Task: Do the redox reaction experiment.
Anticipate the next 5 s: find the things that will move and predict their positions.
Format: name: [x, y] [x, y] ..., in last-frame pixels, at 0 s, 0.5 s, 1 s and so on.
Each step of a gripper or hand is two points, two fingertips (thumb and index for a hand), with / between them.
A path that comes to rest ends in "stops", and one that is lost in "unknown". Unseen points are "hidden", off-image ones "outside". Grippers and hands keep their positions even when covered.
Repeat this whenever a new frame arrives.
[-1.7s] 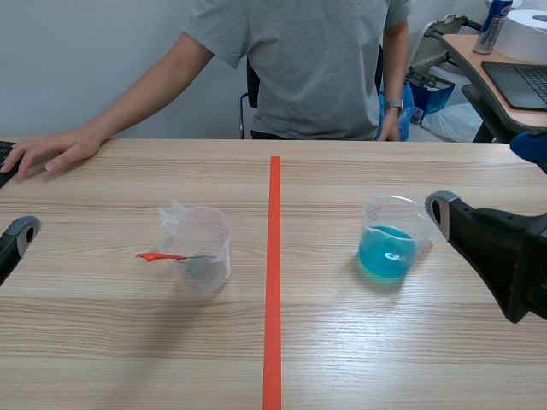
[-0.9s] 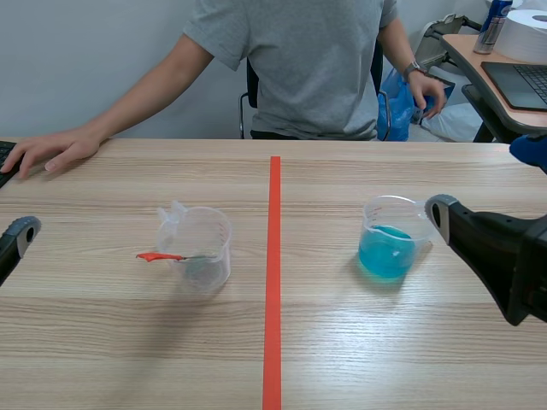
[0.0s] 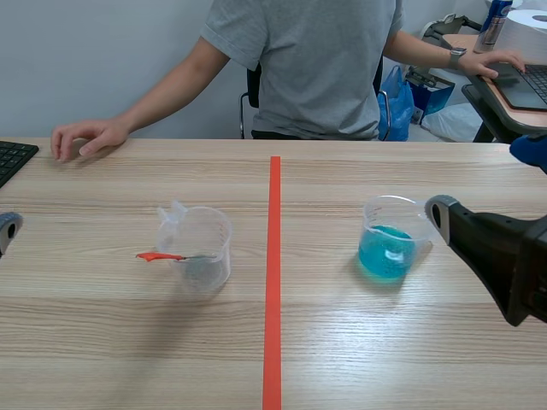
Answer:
hand on the left: [82, 153]/[64, 159] [177, 149]/[162, 158] [272, 145]/[261, 156] [415, 112]/[425, 112] [516, 82]/[532, 67] [525, 85]/[541, 79] [524, 84]/[540, 79] [523, 84]/[539, 79] [524, 85]/[539, 79] [524, 85]/[539, 79] [531, 88]/[542, 82]
hand on the right: [497, 76]/[524, 70] [493, 73]/[518, 71] [490, 69]/[512, 72] [504, 65]/[526, 64] [519, 65]/[538, 62] [521, 66]/[545, 69] stops
robot's left gripper: outside/[2, 208] outside outside outside outside outside outside outside outside outside outside
robot's right gripper: [437, 208]/[513, 154] [437, 214]/[513, 156] [428, 236]/[497, 161] [414, 265]/[466, 167] [342, 280]/[383, 166] [268, 289]/[303, 162] [241, 292]/[277, 172] [210, 286]/[247, 183] [171, 278]/[204, 183] [162, 266]/[188, 188] [165, 232]/[173, 208]

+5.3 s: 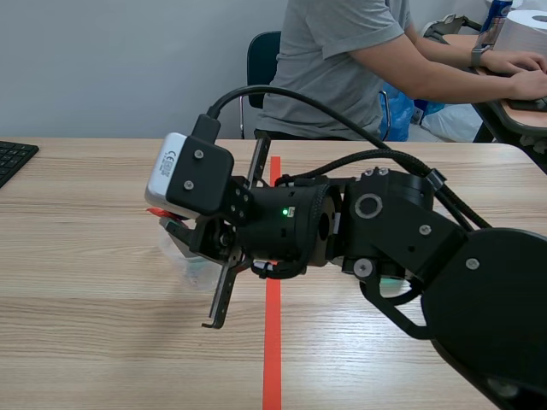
metal strip with red tape tab: [188, 244] [199, 208] [214, 163] [273, 109] [384, 89] [427, 102] [449, 112] [439, 128] [430, 135] stops
robot's left gripper: outside outside outside outside outside outside outside outside outside outside [25, 316]/[25, 316]
robot's right gripper: [169, 221]/[170, 219] [190, 166]/[192, 164] [198, 99]/[199, 97] [266, 6]/[267, 5] outside [447, 5]/[448, 4] [486, 32]/[487, 31] [460, 49]/[461, 48] [454, 56]/[455, 55] stops

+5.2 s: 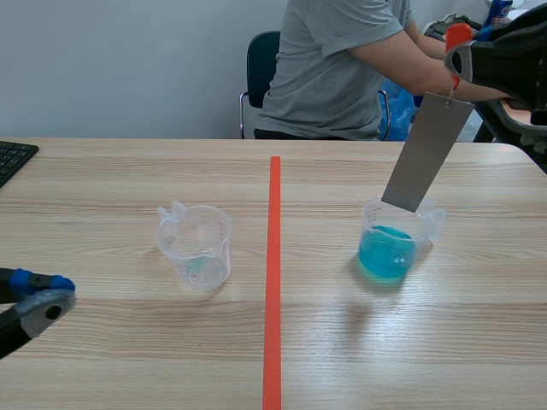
robot's left gripper: [61, 288]/[61, 288] [164, 282]/[164, 282] [238, 247]/[238, 247] [276, 220]/[276, 220] [341, 194]/[341, 194] [369, 194]/[369, 194] [394, 181]/[394, 181] [394, 181]/[394, 181] [348, 188]/[348, 188] [301, 211]/[301, 211] [205, 235]/[205, 235]

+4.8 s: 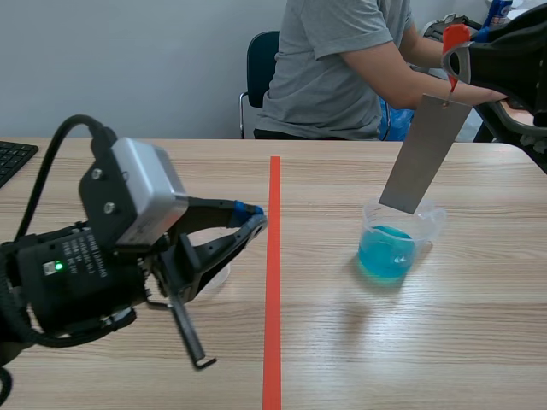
metal strip with red tape tab: [428, 141] [428, 141] [430, 148] [427, 163] [424, 178] [417, 197] [409, 213] [409, 214] [409, 214] [410, 208] [417, 183]
hand on the left: outside outside outside outside [516, 80]/[530, 67] [517, 87]/[532, 76] [518, 97]/[534, 87] [518, 97]/[534, 87] [518, 97]/[534, 88] [517, 95]/[533, 85] [512, 85]/[527, 71]
robot's left gripper: [257, 212]/[257, 212] [125, 266]/[125, 266] [33, 301]/[33, 301] outside outside stops
robot's right gripper: [452, 61]/[453, 60] [452, 61]/[453, 60] [452, 69]/[453, 67] [452, 69]/[453, 67] [447, 94]/[448, 93] [423, 150]/[424, 149] [420, 154]/[421, 153] [420, 154]/[421, 153] [420, 154]/[421, 153] [420, 154]/[421, 153] [428, 137]/[429, 136]

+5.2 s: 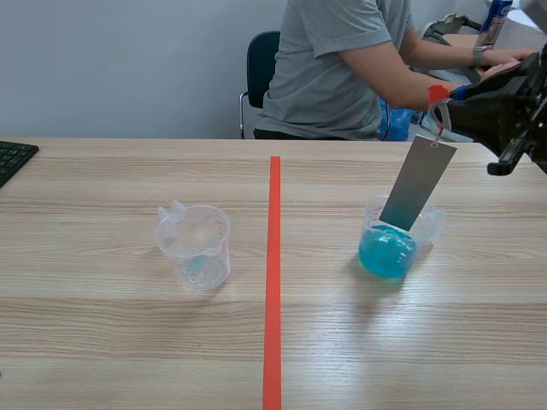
metal strip with red tape tab: [420, 173] [429, 141] [435, 120] stops
hand on the left: [509, 80]/[525, 65] [517, 86]/[532, 74] [521, 87]/[536, 79] stops
hand on the right: [518, 63]/[540, 60] [496, 23]/[512, 17] outside outside outside outside outside outside outside outside outside
robot's left gripper: outside outside outside outside [22, 295]/[22, 295] [109, 205]/[109, 205] [245, 179]/[245, 179] [315, 186]/[315, 186] [344, 170]/[344, 170] [365, 170]/[365, 170] [366, 168]/[366, 168]
robot's right gripper: [435, 113]/[436, 112] [444, 70]/[445, 69] [457, 27]/[458, 26] stops

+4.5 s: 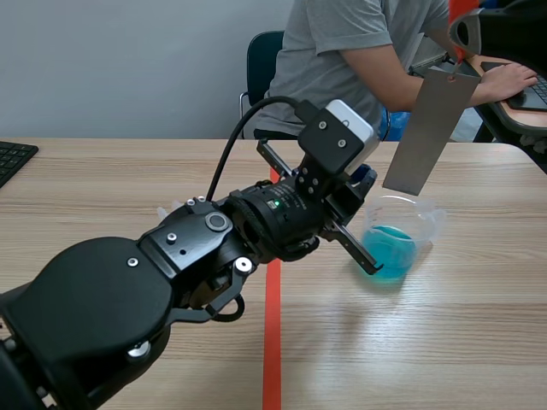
metal strip with red tape tab: [434, 117] [434, 117] [434, 117] [434, 117] [434, 117] [434, 118] [431, 132] [426, 157] [418, 184] [410, 201] [404, 211]
hand on the left: [521, 86]/[537, 80] [521, 86]/[537, 80] [521, 86]/[537, 80] [521, 86]/[537, 79] [521, 86]/[536, 79] [521, 85]/[536, 79] [518, 84]/[533, 76] [513, 83]/[529, 72] [510, 82]/[526, 70] [511, 88]/[528, 76] [512, 93]/[529, 83]
robot's left gripper: [365, 170]/[365, 170] [366, 168]/[366, 168] [365, 170]/[365, 170] [340, 185]/[340, 185] [274, 186]/[274, 186] [141, 246]/[141, 246] [75, 336]/[75, 336] [73, 344]/[73, 344] [70, 348]/[70, 348] stops
robot's right gripper: [460, 30]/[461, 29] [460, 30]/[461, 29] [460, 30]/[461, 29] [460, 30]/[461, 29] [460, 30]/[461, 29] [460, 31]/[461, 29] [460, 36]/[461, 34] [455, 63]/[456, 61] [433, 121]/[434, 120] [411, 158]/[412, 157] [410, 159]/[411, 158]

